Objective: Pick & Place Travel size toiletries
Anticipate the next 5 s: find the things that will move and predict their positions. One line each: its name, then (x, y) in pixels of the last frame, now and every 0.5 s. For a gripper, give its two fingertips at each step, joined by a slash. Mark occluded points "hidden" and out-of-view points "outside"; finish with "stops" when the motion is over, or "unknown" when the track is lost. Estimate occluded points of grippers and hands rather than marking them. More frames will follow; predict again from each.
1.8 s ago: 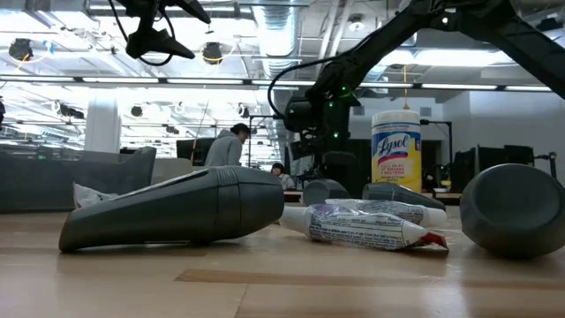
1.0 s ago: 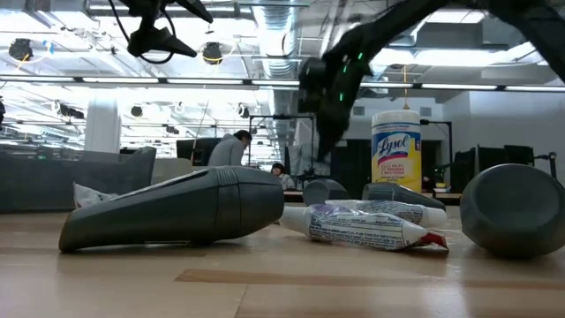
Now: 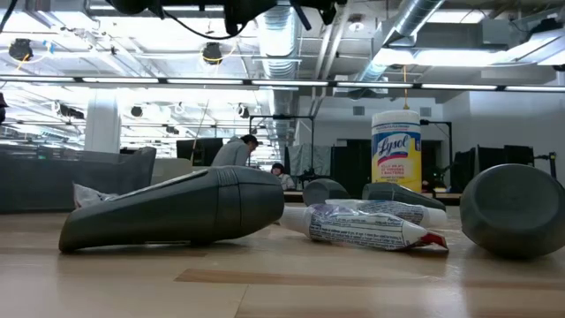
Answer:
dark blue disposable razor: (296, 9) (294, 6) (293, 3) (294, 2) (294, 1) (296, 1) (272, 28) (209, 99) hidden hidden hidden
robot's left gripper: outside outside outside outside outside outside outside (214, 88)/(215, 88) (190, 150)/(192, 150) (183, 176)/(189, 177) (188, 130)/(207, 125)
robot's right gripper: outside outside outside outside outside outside outside outside outside outside (395, 13)/(385, 35)

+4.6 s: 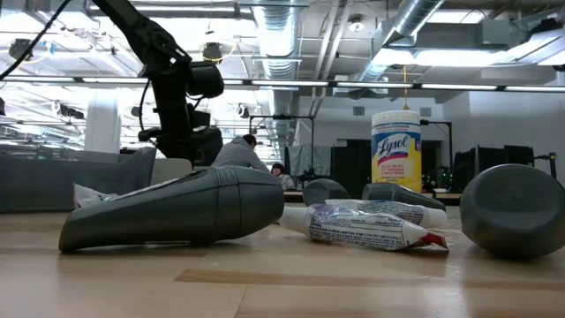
dark blue disposable razor: hidden hidden hidden hidden hidden (439, 198) (338, 41) hidden hidden hidden hidden
robot's left gripper: (184, 173)/(190, 174) (187, 115)/(206, 107) (187, 71)/(202, 57) (189, 71)/(204, 56) (189, 70)/(204, 56) (190, 70)/(205, 55) (216, 35)/(224, 14) outside outside outside (323, 4)/outside
robot's right gripper: outside (405, 25)/(391, 48) (487, 143)/(453, 150) (513, 225)/(467, 224) (480, 230)/(467, 228) (458, 208)/(457, 208) (347, 61)/(347, 61) (328, 4)/(328, 4) (328, 2)/(328, 3) (324, 7)/(324, 7) (319, 5)/(318, 6)

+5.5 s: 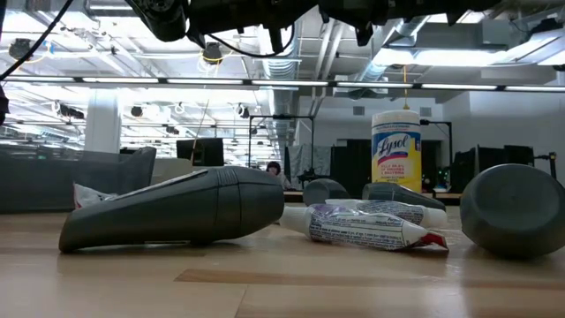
dark blue disposable razor: hidden hidden (277, 18) (249, 56) (235, 97) hidden hidden hidden hidden hidden hidden
robot's left gripper: outside outside (267, 28)/(267, 27) (252, 64)/(253, 63) (218, 125)/(219, 125) (183, 158)/(189, 156) (180, 152)/(198, 144) (184, 103)/(197, 89) stops
robot's right gripper: (319, 6)/(318, 7) outside/(323, 4) outside outside (450, 18)/(450, 18) (450, 17)/(450, 17) (431, 53)/(431, 53) (387, 112)/(387, 114) (389, 178)/(379, 175) (393, 204)/(383, 201) (389, 188)/(379, 186)

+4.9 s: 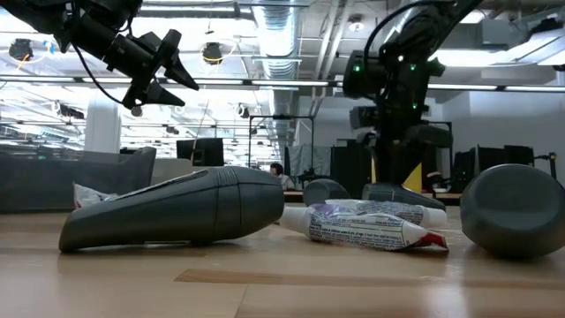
dark blue disposable razor: hidden hidden hidden hidden (351, 139) (300, 43) (274, 13) (267, 21) (266, 31) (264, 41) (231, 91)
robot's left gripper: (186, 103)/(199, 89) (187, 103)/(199, 88) (188, 102)/(200, 87) (190, 101)/(202, 85) (199, 87)/(209, 69) (239, 24)/(239, 1) (266, 20)/outside (267, 9)/outside (266, 3)/(266, 1) (266, 19)/(266, 17) (224, 85)/(225, 84)
robot's right gripper: (389, 193)/(379, 190) (401, 206)/(391, 204) (398, 210)/(390, 208) (398, 218)/(396, 218) (367, 158)/(366, 158) (305, 46)/(305, 46) (275, 33)/(275, 35) (272, 32)/(272, 33) (271, 28)/(271, 30) outside outside

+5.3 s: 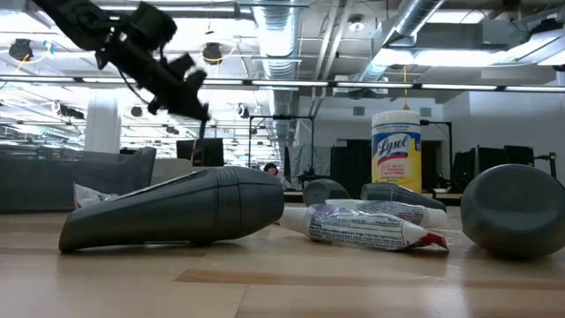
robot's left gripper: (207, 121)/(208, 121) (194, 164)/(196, 164) (187, 165)/(197, 164) (191, 122)/(208, 113) (213, 110)/(225, 92) (237, 117)/(249, 97) (243, 160)/(256, 151) (245, 173)/(263, 166) (228, 182)/(250, 176) (218, 185)/(240, 176) (207, 213)/(228, 214)
robot's right gripper: outside outside outside outside outside/(472, 3) (464, 10)/(460, 18) (472, 9)/(466, 17) (473, 15)/(467, 23) stops

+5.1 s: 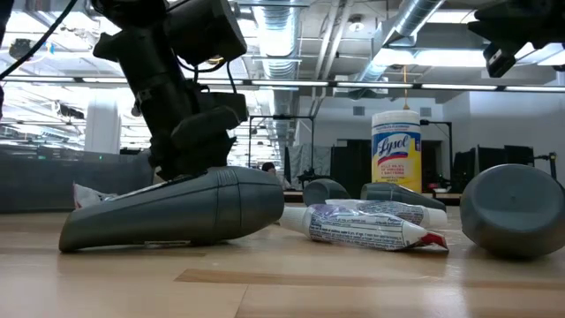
gray travel-size bottle: hidden hidden (235, 123) (133, 107) (90, 135) (88, 159) hidden hidden hidden hidden hidden
robot's left gripper: (207, 212)/(228, 213) (210, 213)/(226, 211) (233, 140)/(249, 128) (121, 117)/(134, 114) (75, 149)/(86, 153) (88, 173)/(97, 176) (96, 174)/(105, 177) (101, 171)/(114, 173) (203, 63)/(217, 36) (216, 5)/outside outside
robot's right gripper: (473, 17)/(467, 25) (473, 17)/(467, 25) (473, 18)/(467, 26) (472, 18)/(467, 26) (472, 18)/(467, 26) (472, 19)/(467, 27) (472, 19)/(466, 27) (472, 19)/(466, 27) (471, 20)/(465, 28) (450, 48)/(447, 55) (415, 102)/(412, 109)

